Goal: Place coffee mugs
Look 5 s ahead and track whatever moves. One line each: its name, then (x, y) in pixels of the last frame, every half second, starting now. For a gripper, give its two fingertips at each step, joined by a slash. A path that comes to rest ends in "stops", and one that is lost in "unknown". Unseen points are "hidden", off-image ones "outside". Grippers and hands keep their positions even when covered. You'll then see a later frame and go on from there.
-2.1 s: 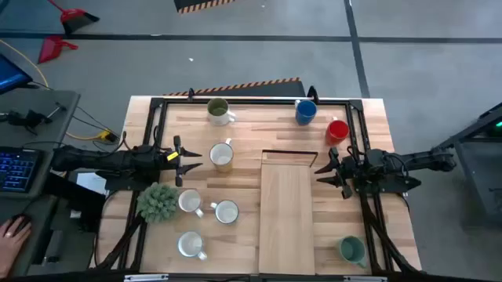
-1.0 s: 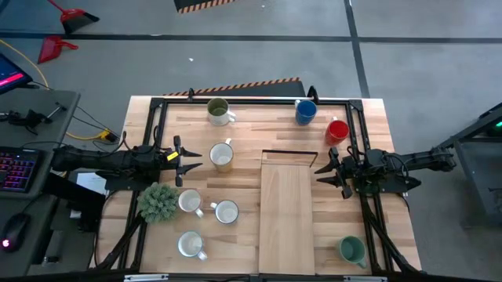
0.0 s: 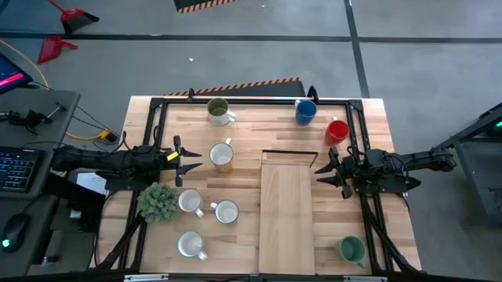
robot's left gripper: (203, 157)/(203, 163) (203, 157)/(203, 163) (203, 157)/(203, 163) (203, 157)/(203, 163) (203, 156)/(203, 163) (203, 156)/(203, 163) (202, 152)/(202, 159) (198, 146)/(198, 152) (197, 142)/(197, 148) stops

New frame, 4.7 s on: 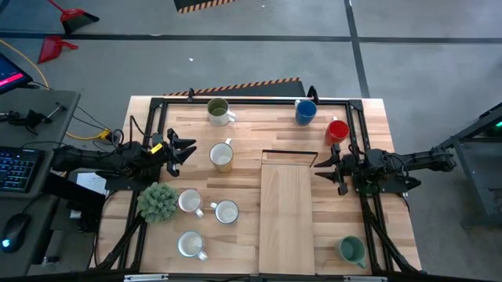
robot's left gripper: (197, 142)/(198, 148) (196, 141)/(196, 146) (193, 134)/(193, 139) (194, 129)/(194, 135) (203, 117)/(205, 123) (205, 123)/(207, 129) (206, 129)/(207, 135) (207, 133)/(208, 140) stops
robot's right gripper: (315, 173)/(313, 167) (315, 172)/(313, 167) (316, 158)/(316, 153) (329, 137)/(330, 132) (329, 119)/(333, 114) (314, 102)/(319, 98) (302, 100)/(307, 97) (298, 109)/(303, 106) (296, 112)/(300, 110) (299, 121)/(304, 118) (301, 115)/(305, 113)

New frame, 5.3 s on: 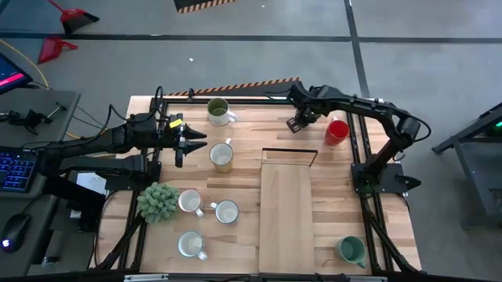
robot's right gripper: (302, 122)/(306, 119) (312, 106)/(316, 103) (310, 88)/(314, 84) (307, 92)/(310, 89) (315, 104)/(318, 101) (316, 106)/(319, 104) (314, 108)/(317, 105) (314, 109)/(317, 106) (311, 112)/(313, 108) (310, 95)/(312, 91) (305, 93)/(308, 90)

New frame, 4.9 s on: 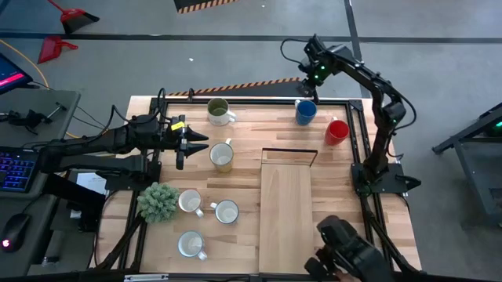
robot's right gripper: (304, 90)/(308, 87) (310, 97)/(314, 94) (302, 109)/(304, 105) (308, 117)/(311, 114) (307, 118)/(309, 114) (306, 120)/(308, 116) (305, 119)/(307, 115) (305, 121)/(307, 117) (305, 118)/(305, 118) stops

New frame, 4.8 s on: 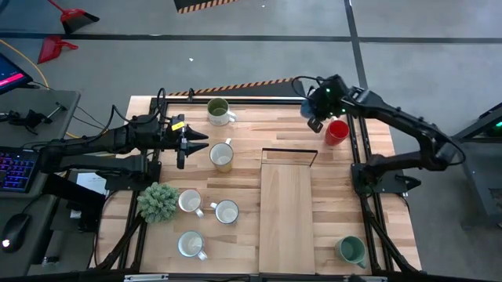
blue mug with white handle: (312, 105) (309, 118) (306, 132) (304, 150) (303, 168) hidden hidden hidden hidden hidden hidden
robot's right gripper: (308, 112)/(308, 112) (303, 120)/(303, 120) (307, 142)/(307, 142) (306, 172)/(306, 172) (301, 182)/(301, 182) (295, 182)/(295, 182) stops

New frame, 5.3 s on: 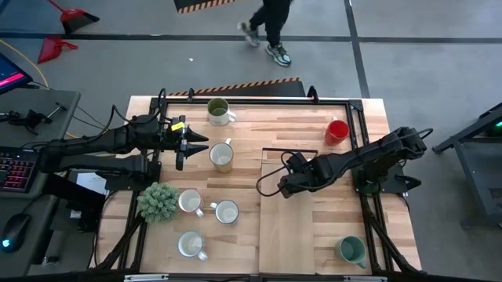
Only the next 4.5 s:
robot's left gripper: (209, 140)/(209, 146) (209, 140)/(209, 146) (209, 141)/(209, 147) (209, 142)/(209, 149) (210, 136)/(209, 142) (209, 132)/(209, 138) (209, 131)/(209, 138) (209, 133)/(208, 140) (208, 132)/(207, 139) (202, 132)/(202, 139)
robot's right gripper: (292, 178)/(296, 176) (291, 178)/(297, 175) (291, 173)/(295, 167) (315, 146)/(319, 139) (326, 148)/(327, 141) (327, 155)/(327, 149) (324, 160)/(323, 153) (321, 153)/(321, 147) (320, 155)/(321, 149) (321, 147)/(322, 141)

